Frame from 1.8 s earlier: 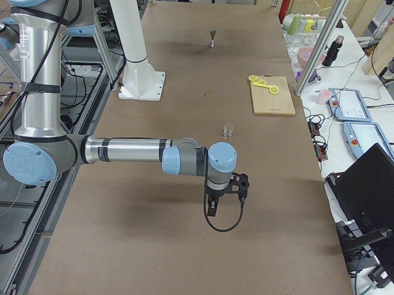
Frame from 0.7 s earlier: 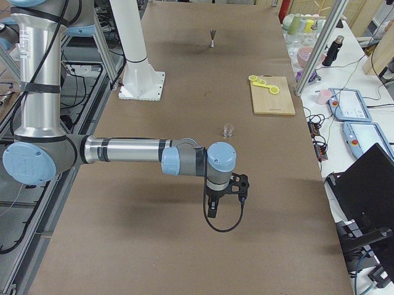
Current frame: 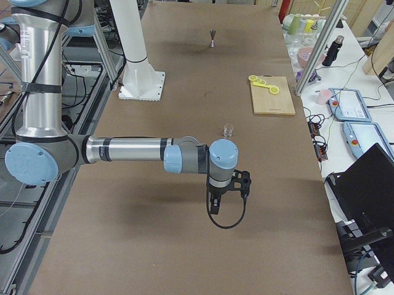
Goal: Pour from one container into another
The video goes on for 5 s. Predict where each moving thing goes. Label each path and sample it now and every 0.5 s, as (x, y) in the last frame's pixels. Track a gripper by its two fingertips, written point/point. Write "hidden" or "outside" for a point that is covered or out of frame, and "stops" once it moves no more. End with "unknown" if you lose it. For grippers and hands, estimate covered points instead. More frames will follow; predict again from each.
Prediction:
robot's left gripper: outside/(214, 2) outside/(214, 2) outside/(214, 2) outside/(214, 2) outside/(219, 0) outside (214, 0)/(219, 4) (206, 9)/(212, 13) (205, 15)/(210, 19) (198, 21)/(203, 24) (192, 25)/(196, 30)
robot's right gripper: (216, 189)/(214, 210) (222, 179)/(222, 200) (227, 166)/(231, 185) (231, 158)/(237, 176) (236, 147)/(245, 163) (237, 138)/(248, 152) (235, 135)/(248, 147) (233, 135)/(247, 145) (227, 135)/(242, 144) (228, 135)/(243, 143) (228, 132)/(244, 139)

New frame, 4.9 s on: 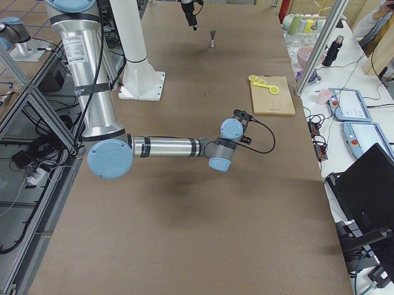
robot's left gripper: (192, 25)/(196, 29) (195, 26)/(198, 32) (201, 28)/(203, 34) (205, 31)/(207, 36) (205, 33)/(206, 40) (207, 34)/(208, 40) (208, 34)/(209, 41) (210, 33)/(211, 40) (211, 33)/(213, 40) (213, 36)/(214, 42) (215, 34)/(216, 40)
robot's right gripper: (229, 133)/(245, 141) (222, 127)/(238, 132) (220, 126)/(235, 133) (219, 128)/(234, 134) (218, 129)/(232, 134) (218, 131)/(232, 136) (218, 132)/(232, 137) (219, 132)/(233, 137) (221, 132)/(235, 137) stops

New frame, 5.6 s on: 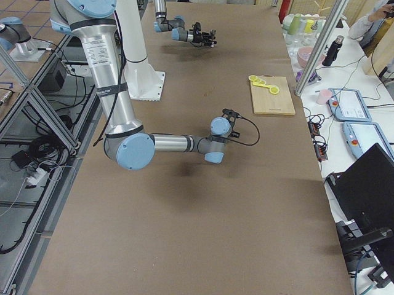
metal jigger: (212, 39) (212, 39) (212, 39) (213, 38) (213, 37) (214, 36) (217, 38) (222, 43) (225, 47) (227, 51) hidden
robot's left gripper: (216, 36)/(217, 42) (216, 37)/(217, 41) (216, 36)/(217, 40) (217, 36)/(218, 38) (218, 34)/(218, 36) (218, 33)/(219, 35) (221, 36)/(221, 38) (228, 43)/(228, 45) (233, 49)/(232, 51) (232, 55)/(231, 57) (228, 60)/(226, 61)
robot's right gripper: (223, 130)/(235, 135) (224, 131)/(235, 135) (224, 131)/(234, 135) (224, 131)/(234, 134) (225, 130)/(233, 133) (225, 130)/(233, 133) (225, 129)/(233, 132) (226, 126)/(234, 128) (228, 120)/(236, 123) (226, 113)/(234, 116) (225, 102)/(234, 104)

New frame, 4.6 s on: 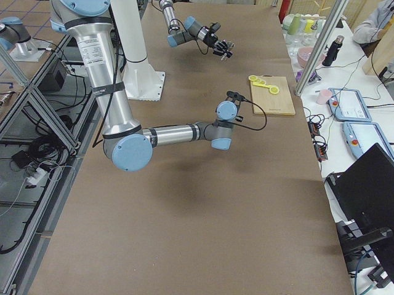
small clear glass cup: hidden hidden hidden (229, 76) (227, 73) (226, 72) (225, 71) (224, 71) (222, 71) (220, 70) (219, 68)
metal jigger: (227, 52) hidden hidden hidden hidden hidden (214, 69) stops
robot's left gripper: (231, 56)/(230, 58) (227, 61)/(225, 62) (222, 66)/(220, 67) (222, 70)/(220, 71) (224, 71)/(221, 73) (224, 71)/(221, 72) (219, 74)/(216, 75) stops
robot's right gripper: (225, 111)/(233, 114) (226, 99)/(235, 100) (227, 83)/(235, 84) (225, 76)/(233, 78) (222, 73)/(230, 74) (221, 74)/(230, 75) (221, 73)/(230, 73) (220, 73)/(229, 73) (218, 74)/(227, 73) (214, 73)/(222, 71) (213, 71)/(222, 70)

